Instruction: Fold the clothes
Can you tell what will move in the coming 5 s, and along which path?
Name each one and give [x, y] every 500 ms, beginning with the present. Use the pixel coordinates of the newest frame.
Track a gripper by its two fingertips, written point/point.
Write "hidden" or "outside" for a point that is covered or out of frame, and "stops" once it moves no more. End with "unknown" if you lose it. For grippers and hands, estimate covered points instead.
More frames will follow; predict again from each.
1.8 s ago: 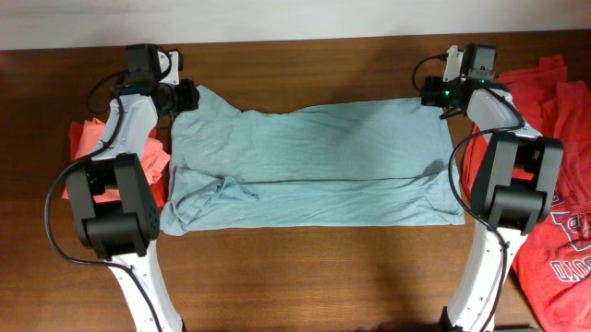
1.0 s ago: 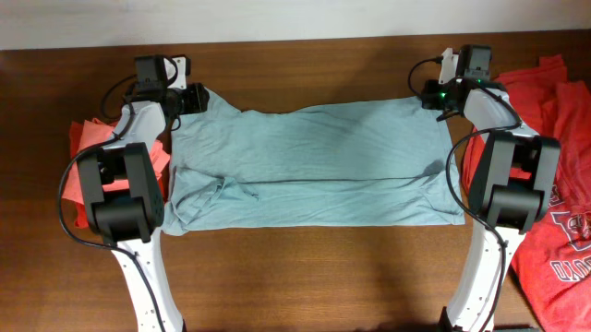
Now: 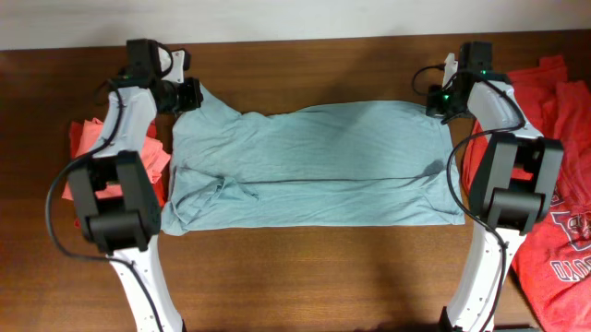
light blue shirt: [309, 166] [311, 168] [312, 184] [312, 191] stops
robot's left gripper: [201, 97]/[201, 97] [190, 108]/[190, 108] [174, 146]/[175, 146] [178, 165]/[178, 164] [175, 177]/[175, 177] [181, 186]/[182, 186] [177, 201]/[189, 198] [179, 194]/[192, 191] [197, 183]/[210, 182] stops
robot's right gripper: [435, 108]/[435, 108] [465, 99]/[465, 99] [472, 132]/[472, 132] [470, 153]/[471, 153] [468, 164]/[472, 164] [463, 172]/[473, 173] [461, 170]/[471, 171] [459, 169]/[469, 171] [449, 179]/[464, 184] [437, 193]/[451, 198] [446, 192]/[462, 199]

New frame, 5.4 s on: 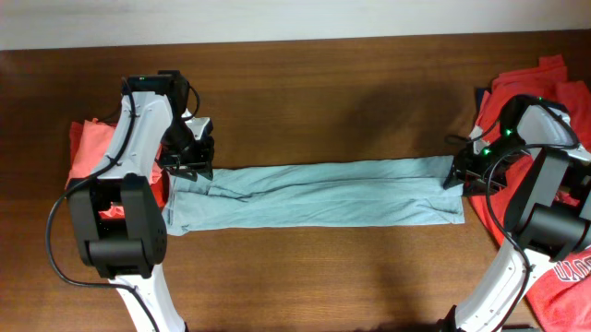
light blue shirt: [312, 196] [312, 196] [315, 194] [331, 189] [301, 192] [300, 192] [299, 192] [299, 192] [296, 192] [284, 191] [260, 189]
robot's left gripper: [198, 180]/[211, 179] [198, 180]/[212, 179] [198, 181]/[211, 180] [198, 181]/[211, 180] [198, 182]/[211, 181] [198, 182]/[211, 181] [198, 182]/[211, 181] [192, 195]/[218, 192] [214, 215]/[219, 214] [186, 189]/[188, 189] [178, 187]/[179, 187]
robot's right gripper: [444, 186]/[461, 193] [439, 184]/[453, 190] [452, 183]/[452, 183] [440, 157]/[440, 157] [346, 164]/[347, 164] [319, 179]/[329, 176] [354, 174]/[365, 171] [376, 173]/[388, 171] [383, 172]/[394, 171] [389, 172]/[400, 171] [391, 173]/[403, 171]

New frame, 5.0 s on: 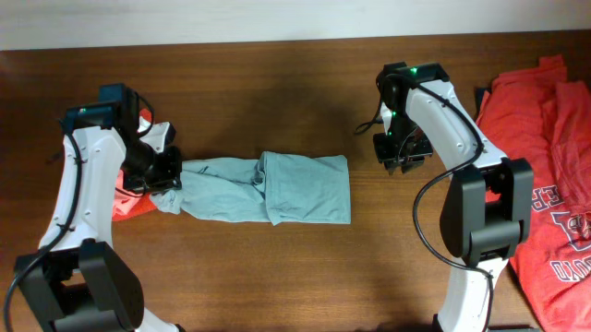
light blue shirt: [260, 189] [272, 189] [284, 189] [295, 189] [302, 189] [302, 189] [302, 189] [304, 189] stops
robot's left gripper: [178, 187]/[179, 187] [191, 174]/[192, 174] [263, 171]/[265, 172] [300, 180]/[302, 181] [321, 181]/[339, 192] [240, 150]/[262, 154] [228, 165]/[250, 166] [228, 167]/[249, 168] [228, 167]/[249, 168] [228, 167]/[249, 169] [237, 160]/[258, 162]
robot's right gripper: [391, 173]/[403, 171] [391, 173]/[403, 172] [391, 174]/[403, 172] [391, 175]/[403, 173] [391, 176]/[404, 174] [359, 179]/[372, 178] [304, 189]/[320, 183] [312, 186]/[316, 185] [330, 158]/[330, 158] [358, 214]/[364, 212] [362, 190]/[368, 188]

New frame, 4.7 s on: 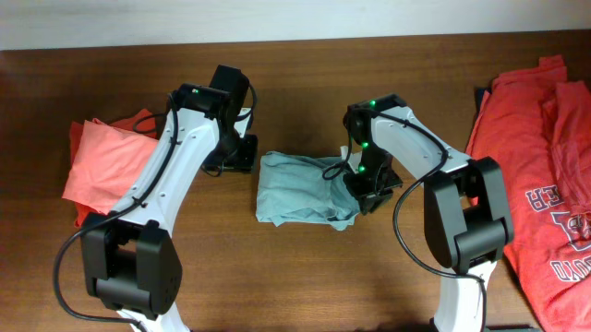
light blue shirt: [307, 190] [307, 190] [311, 190] [315, 189] [330, 187] [336, 187] [336, 188] [338, 184] [343, 179] stops
robot's left gripper: [228, 168]/[249, 169] [249, 148]/[269, 152] [273, 172]/[290, 177] [263, 216]/[281, 219] [260, 212]/[278, 215] [276, 141]/[295, 148] [269, 154]/[288, 161] [267, 160]/[287, 167] [267, 160]/[287, 167] [268, 156]/[288, 163] [268, 156]/[288, 163]
robot's right gripper: [364, 214]/[369, 212] [346, 172]/[352, 171] [318, 180]/[322, 180] [340, 210]/[345, 212] [366, 185]/[375, 187] [359, 156]/[369, 155] [332, 181]/[344, 178] [327, 165]/[345, 164] [336, 153]/[364, 149] [360, 191]/[385, 188] [390, 221]/[395, 220]

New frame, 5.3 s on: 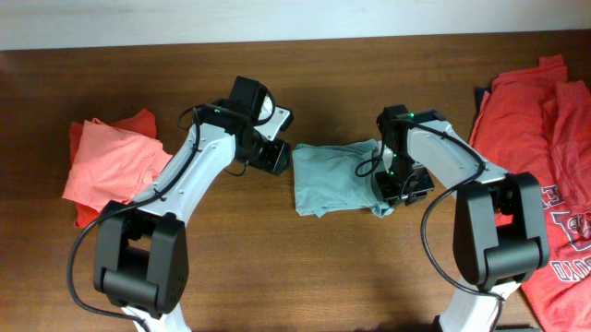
robot's left gripper: [268, 157]/[288, 164] [290, 96]/[309, 108] [304, 149]/[320, 159] [285, 190]/[287, 192] [288, 142]/[313, 153] [303, 148]/[325, 161] [303, 150]/[324, 166] [303, 150]/[324, 166] [313, 138]/[333, 155] [330, 154]/[339, 162] [331, 155]/[331, 155]
robot's right gripper: [394, 207]/[406, 204] [378, 195]/[391, 194] [360, 208]/[376, 207] [378, 177]/[403, 174] [383, 177]/[412, 171] [375, 151]/[408, 147] [388, 134]/[424, 135] [367, 127]/[391, 121] [399, 154]/[430, 166] [388, 172]/[418, 183] [388, 170]/[418, 181]

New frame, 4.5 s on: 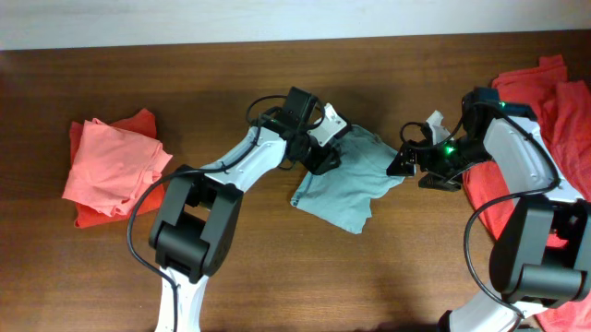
light blue shirt: [350, 177] [343, 176] [326, 168] [315, 163] [308, 165] [294, 174] [284, 178] [282, 178] [282, 178] [283, 177] [257, 164]
robot's left gripper: [330, 154]/[339, 162] [331, 155]/[331, 155] [299, 145]/[299, 145] [296, 148]/[296, 148] [289, 151]/[289, 151] [265, 172]/[265, 172] [251, 180]/[253, 181] [230, 176]/[255, 180] [240, 176]/[268, 170] [242, 191]/[270, 185] [256, 175]/[258, 175]
robot's right gripper: [388, 172]/[418, 183] [388, 170]/[418, 181] [388, 177]/[419, 187] [340, 170]/[358, 173] [340, 171]/[340, 172] [334, 171]/[336, 171] [333, 174]/[338, 175] [336, 179]/[341, 180] [338, 182]/[344, 183] stops

